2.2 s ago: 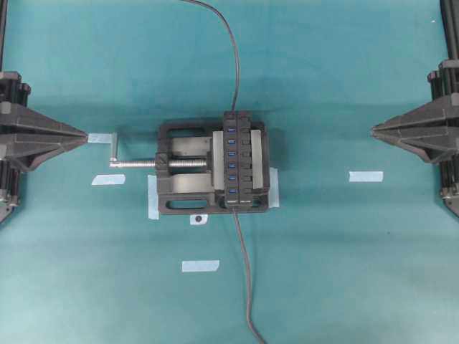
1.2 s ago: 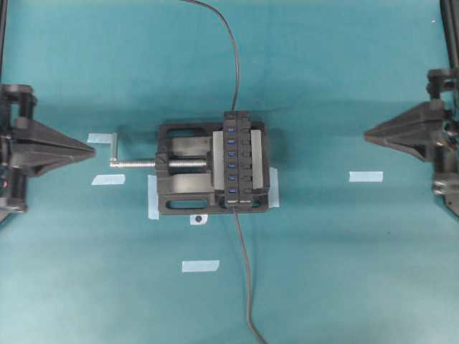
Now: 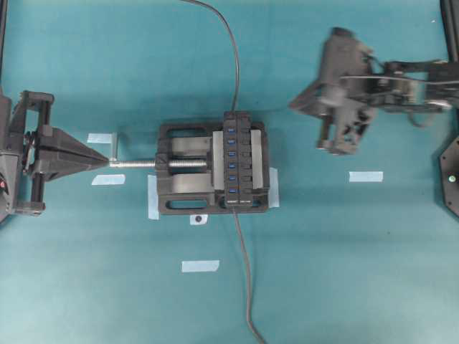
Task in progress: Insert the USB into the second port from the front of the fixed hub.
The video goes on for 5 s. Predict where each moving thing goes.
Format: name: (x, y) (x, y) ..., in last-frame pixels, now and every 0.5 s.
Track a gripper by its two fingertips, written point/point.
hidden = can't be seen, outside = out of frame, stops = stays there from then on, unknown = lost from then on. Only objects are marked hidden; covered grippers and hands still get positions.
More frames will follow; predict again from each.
robot's left gripper: (100, 150)/(100, 152) (99, 152)/(99, 154) (96, 153)/(96, 155) (95, 153)/(95, 154) (92, 151)/(92, 153) stops
robot's right gripper: (289, 102)/(289, 102) (257, 103)/(257, 103) (246, 108)/(246, 108) (245, 109)/(245, 109) (243, 112)/(244, 105) (236, 129)/(242, 87) (227, 126)/(234, 85) (224, 124)/(231, 84) (224, 124)/(231, 87) (226, 112)/(228, 102) (226, 111)/(227, 107)

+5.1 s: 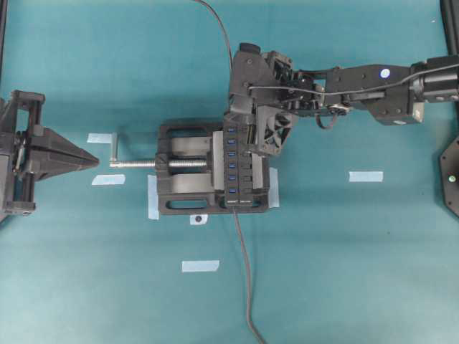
black USB plug with cable: (232, 115) (232, 107) (231, 115) (231, 134) (231, 152) (231, 162) (231, 169) (231, 174) (232, 174) (232, 174) hidden
robot's right gripper: (226, 111)/(227, 107) (226, 105)/(226, 102) (226, 112)/(226, 108) (226, 131)/(226, 127) (225, 149)/(225, 146) (229, 162)/(229, 158) (229, 169)/(229, 165) (227, 170)/(228, 166) stops

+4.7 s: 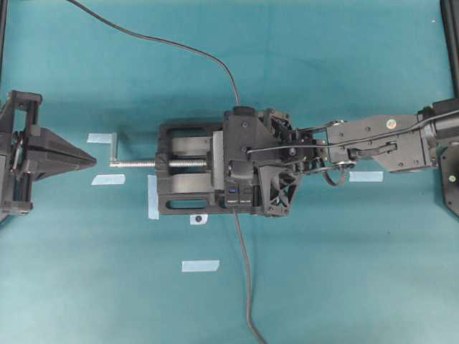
robot's left gripper: (87, 150)/(87, 152) (84, 150)/(84, 152) (84, 150)/(84, 152) (84, 150)/(84, 152) (85, 150)/(84, 152) (85, 150)/(84, 152) (81, 149)/(81, 151) (81, 149)/(81, 151) (81, 149)/(81, 151) (80, 148)/(80, 150) (78, 147)/(78, 149)
robot's right gripper: (228, 172)/(228, 169) (227, 174)/(228, 170) (229, 176)/(229, 172) (233, 177)/(233, 173) (233, 177)/(233, 173) (232, 184)/(233, 169) (231, 199)/(235, 160) (230, 192)/(235, 153) (244, 186)/(249, 145) (274, 181)/(277, 139) (293, 180)/(295, 137)

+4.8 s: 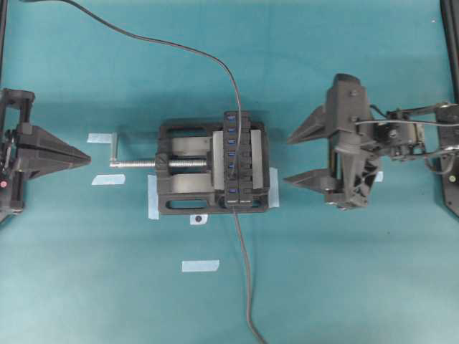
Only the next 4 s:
robot's right gripper: (285, 180)/(288, 137) (302, 179)/(304, 135) (305, 178)/(307, 134) (300, 179)/(301, 135) (296, 181)/(297, 137) stops

